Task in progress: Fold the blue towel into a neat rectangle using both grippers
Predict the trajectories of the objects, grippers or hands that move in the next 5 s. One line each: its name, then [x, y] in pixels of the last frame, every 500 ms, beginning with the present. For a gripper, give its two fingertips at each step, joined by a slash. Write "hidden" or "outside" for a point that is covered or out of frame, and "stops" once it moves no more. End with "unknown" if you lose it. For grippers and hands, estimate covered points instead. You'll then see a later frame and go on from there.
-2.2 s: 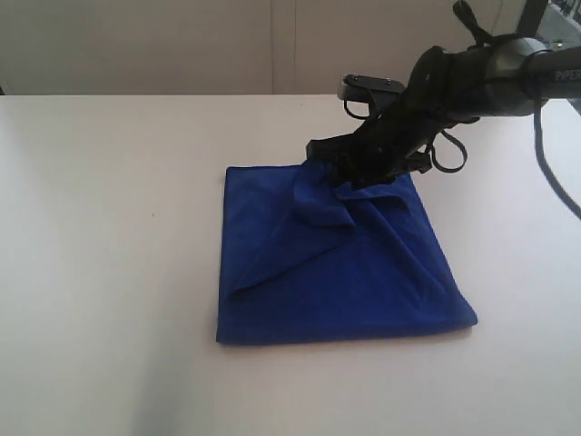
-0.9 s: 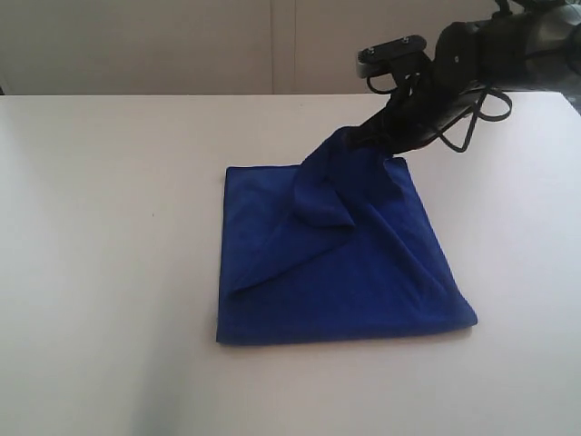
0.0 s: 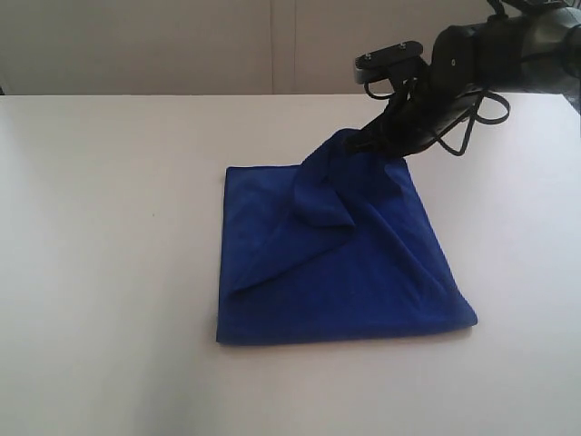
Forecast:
blue towel: [335, 252] [335, 252] [335, 252] [335, 252] [335, 252] [335, 252] [335, 251] [336, 238] [337, 228] [339, 228] [350, 217]
robot's left gripper: outside [192, 168]/[195, 167] [289, 190]/[294, 188] [290, 201]/[309, 196] [290, 213]/[315, 205] [298, 216]/[321, 209] [302, 210]/[305, 209] [242, 155]/[245, 155] [220, 137]/[222, 137] [218, 138]/[220, 140] [238, 116]/[241, 119]
robot's right gripper: [383, 154]/[384, 153] [383, 154]/[384, 154] [382, 153]/[384, 153] [382, 152]/[384, 152] [382, 151]/[383, 150] [381, 150]/[383, 149] [381, 150]/[382, 149] [411, 127]/[412, 127] [439, 96]/[441, 96] [443, 105]/[445, 104] [484, 75]/[485, 73]

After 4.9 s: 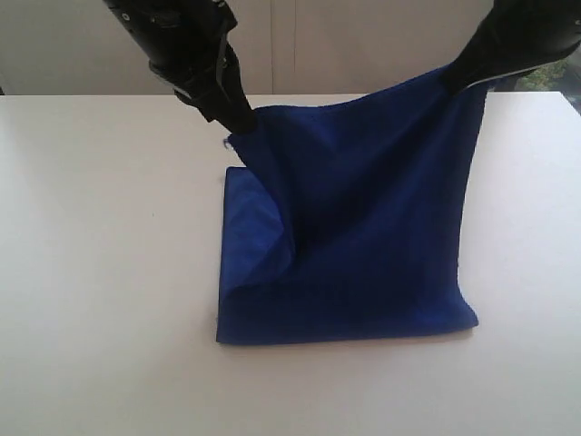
blue towel: [350, 218] [350, 215] [357, 239] [368, 250] [374, 265] [357, 247] [340, 229] [339, 218] [339, 210] [337, 203] [335, 200]
robot's left gripper: [243, 125]/[245, 127] [225, 79]/[228, 81] [243, 169]/[246, 172] [261, 168]/[266, 171] [237, 222]/[241, 226] [193, 193]/[196, 197] [149, 123]/[152, 128] [188, 78]/[190, 83] [209, 61]/[212, 65] [207, 66]/[210, 71] [211, 56]/[213, 61]
robot's right gripper: [483, 71]/[485, 70] [491, 115]/[493, 114] [522, 130]/[523, 129] [573, 129]/[575, 128] [555, 152]/[556, 151] [540, 137]/[542, 136] [524, 120]/[526, 119] [503, 106]/[504, 105] [499, 78]/[500, 77] [472, 80]/[473, 79] [464, 70]/[465, 69]

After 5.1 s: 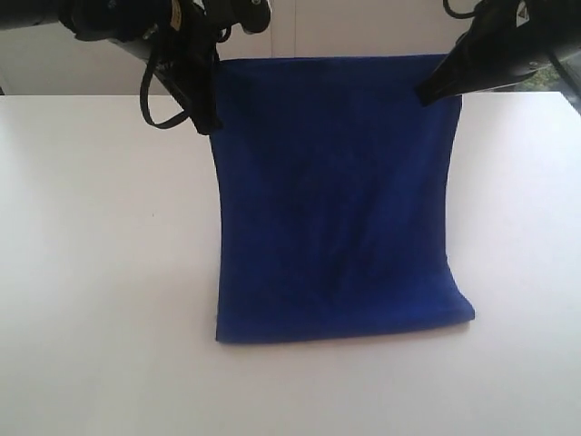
blue towel: [335, 199] [333, 200] [334, 196] [334, 207] [333, 217] [333, 223] [333, 228] [333, 231] [333, 236] stops
robot's left gripper: [211, 60]/[213, 64] [214, 59]/[216, 63] [218, 60]/[220, 63] [223, 85]/[224, 88] [223, 97]/[225, 100] [229, 119]/[230, 122] [228, 128]/[230, 131] [233, 124]/[235, 127] [228, 125]/[235, 136] [219, 118]/[237, 145] [214, 138]/[216, 140]
robot's right gripper: [462, 70]/[464, 69] [456, 72]/[458, 71] [457, 76]/[458, 75] [442, 96]/[443, 95] [426, 111]/[427, 111] [417, 130]/[418, 129] [406, 136]/[407, 136] [405, 138]/[406, 137] [398, 136]/[411, 130] [391, 135]/[413, 125] [410, 117]/[410, 117]

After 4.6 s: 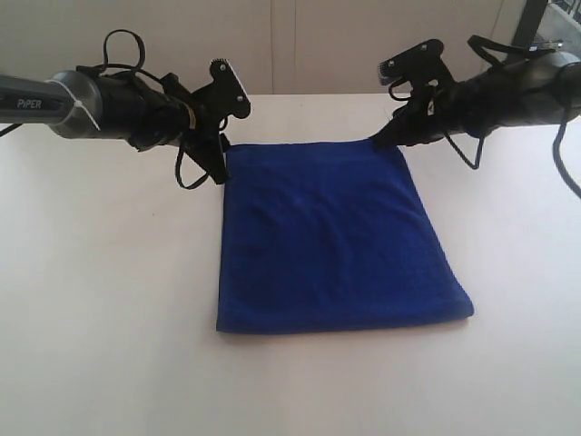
robot's left gripper: [216, 121]/[234, 148] [214, 146]/[216, 148] [225, 155]/[227, 156] [235, 197]/[237, 197] [235, 196]/[237, 196] [199, 154]/[201, 155] [226, 220]/[229, 221] [241, 301]/[244, 303] [224, 327]/[227, 328] [224, 327]/[227, 328] [199, 317]/[201, 319]
robot's right gripper: [395, 130]/[412, 122] [407, 123]/[407, 123] [382, 132]/[382, 132] [390, 154]/[390, 154] [399, 148]/[399, 148] [422, 112]/[422, 112] [429, 165]/[429, 165] [411, 290]/[411, 290] [426, 301]/[426, 301] [460, 311]/[460, 311] [446, 316]/[446, 316]

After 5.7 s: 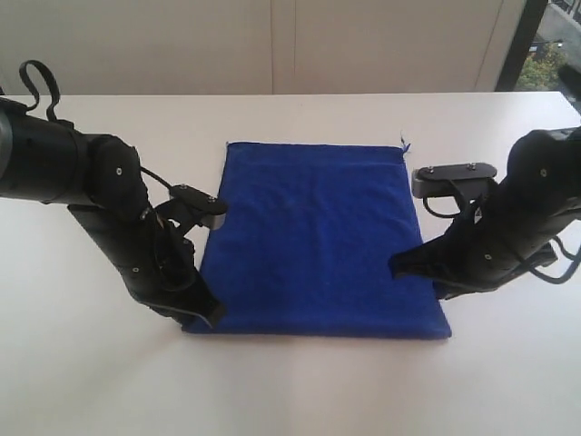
robot's left gripper: [191, 318]/[194, 319] [194, 251]/[196, 253] [201, 277]/[201, 280] [207, 290]/[198, 332] [207, 304]/[197, 345] [205, 317]/[195, 359] [203, 331]/[202, 335] [198, 319]/[198, 323] [201, 310]/[201, 313] [208, 319]/[200, 352] [211, 325]/[209, 333]
robot's right gripper: [439, 293]/[439, 293] [451, 250]/[452, 250] [439, 299]/[446, 287] [438, 327]/[442, 297] [432, 352]/[436, 312] [430, 351]/[435, 312] [432, 338]/[433, 325] [437, 325]/[437, 323] [441, 328]/[441, 326] stops

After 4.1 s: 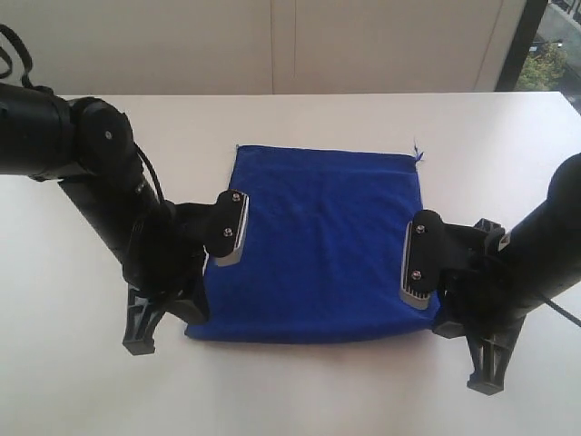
blue towel: [320, 248] [321, 248] [322, 249] [309, 264] [303, 254] [301, 241] [299, 230] [299, 221] [299, 207] [299, 198] [298, 201]
robot's left gripper: [202, 315]/[201, 321] [209, 318]/[202, 351] [211, 327]/[210, 333] [181, 359]/[179, 365] [176, 338]/[175, 345] [189, 255]/[189, 261] [196, 201]/[197, 207] [206, 175]/[207, 180] [204, 151]/[205, 156] [213, 146]/[214, 151] [217, 150]/[219, 155]
robot's right gripper: [441, 331]/[441, 329] [440, 334]/[440, 332] [440, 332]/[440, 330] [446, 352]/[446, 350] [441, 314]/[441, 312] [427, 234]/[427, 233] [409, 196]/[410, 194] [398, 165]/[399, 164] [385, 142]/[385, 141] [389, 140]/[390, 140] [387, 148]/[387, 147]

